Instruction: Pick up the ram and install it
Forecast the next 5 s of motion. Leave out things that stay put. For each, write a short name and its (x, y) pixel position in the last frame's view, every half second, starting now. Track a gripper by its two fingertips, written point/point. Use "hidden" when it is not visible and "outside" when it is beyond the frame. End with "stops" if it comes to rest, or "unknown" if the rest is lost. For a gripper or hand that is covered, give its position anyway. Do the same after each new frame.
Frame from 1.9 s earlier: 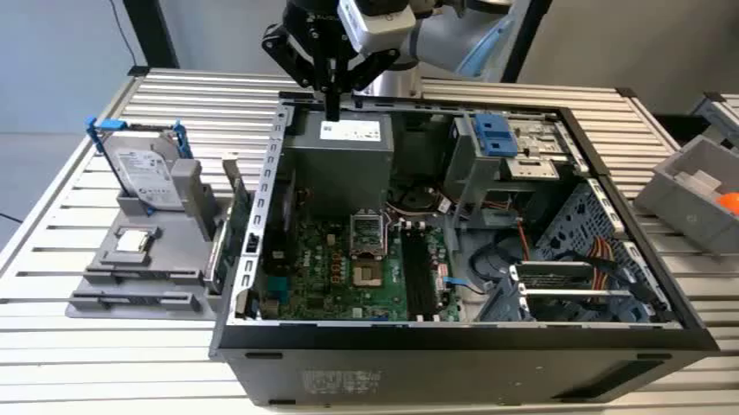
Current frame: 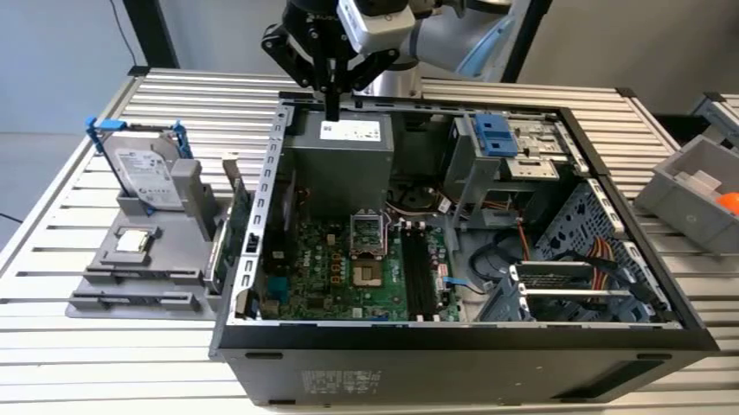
gripper: (334, 116)/(334, 116) (333, 116)/(333, 116) (330, 116)/(330, 116) (326, 116)/(326, 116) (322, 116)/(322, 116) (318, 116)/(318, 116) (315, 116)/(315, 116) (315, 116)/(315, 116) (313, 116)/(313, 116) (310, 116)/(310, 116) (307, 116)/(307, 116)

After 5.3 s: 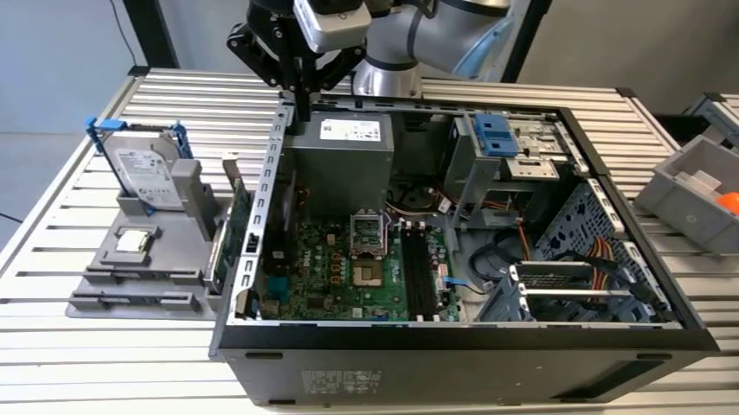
gripper: (306, 116)/(306, 116) (303, 115)/(303, 115) (300, 115)/(300, 115) (298, 115)/(298, 115) (295, 115)/(295, 115) (293, 115)/(293, 115) (291, 115)/(291, 115) (288, 115)/(288, 115) (284, 115)/(284, 115) (278, 115)/(278, 115) (271, 115)/(271, 115)

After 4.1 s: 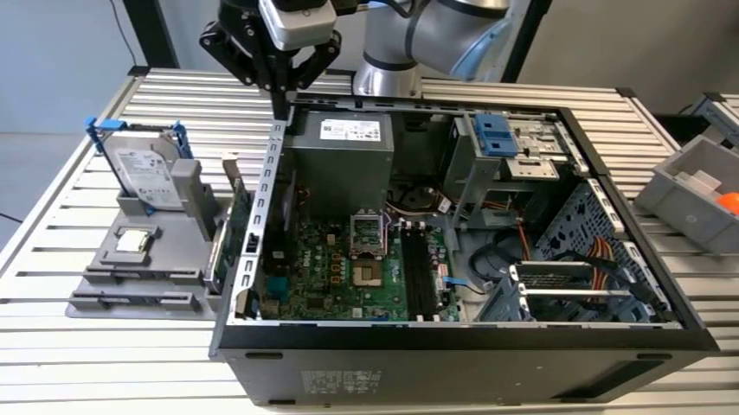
gripper: (283, 115)/(283, 115) (277, 115)/(277, 115) (270, 114)/(270, 114) (264, 114)/(264, 114) (259, 114)/(259, 114) (253, 114)/(253, 114) (248, 114)/(248, 114) (242, 114)/(242, 114) (234, 113)/(234, 113) (224, 113)/(224, 113) (215, 113)/(215, 113)

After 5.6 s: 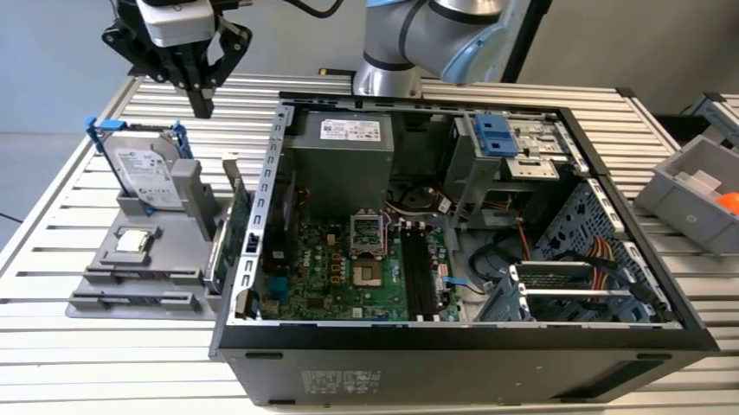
gripper: (203, 112)/(203, 112) (195, 112)/(195, 112) (183, 112)/(183, 112) (171, 111)/(171, 111) (163, 111)/(163, 111) (153, 111)/(153, 111) (145, 111)/(145, 111) (137, 110)/(137, 110) (130, 110)/(130, 110) (124, 110)/(124, 110) (119, 110)/(119, 110)

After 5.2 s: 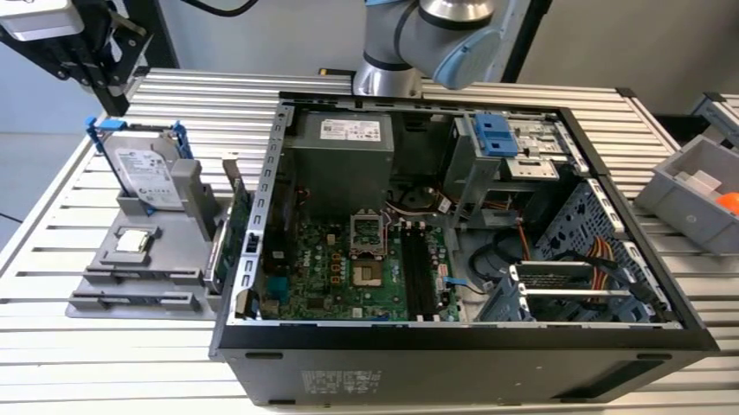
gripper: (119, 110)/(119, 110) (119, 110)/(119, 110) (118, 111)/(118, 111) (115, 115)/(115, 115) (110, 119)/(110, 119) (105, 123)/(105, 123) (100, 128)/(100, 128) (96, 132)/(96, 132) (92, 138)/(92, 138) (88, 143)/(88, 143) (84, 148)/(84, 148)

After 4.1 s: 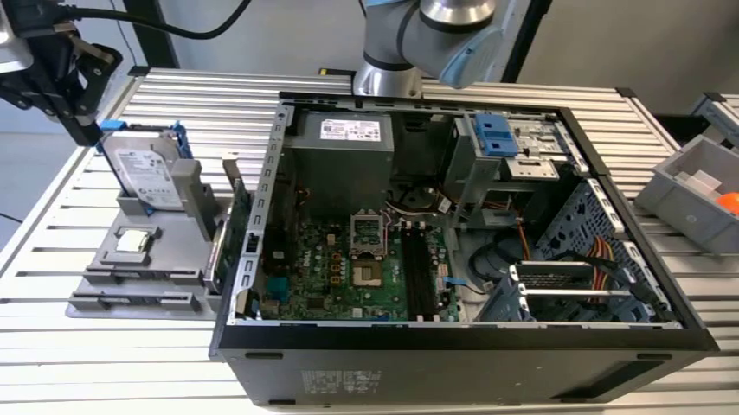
gripper: (91, 139)/(91, 139) (87, 144)/(87, 144) (83, 149)/(83, 149) (80, 155)/(80, 155) (76, 159)/(76, 159) stops

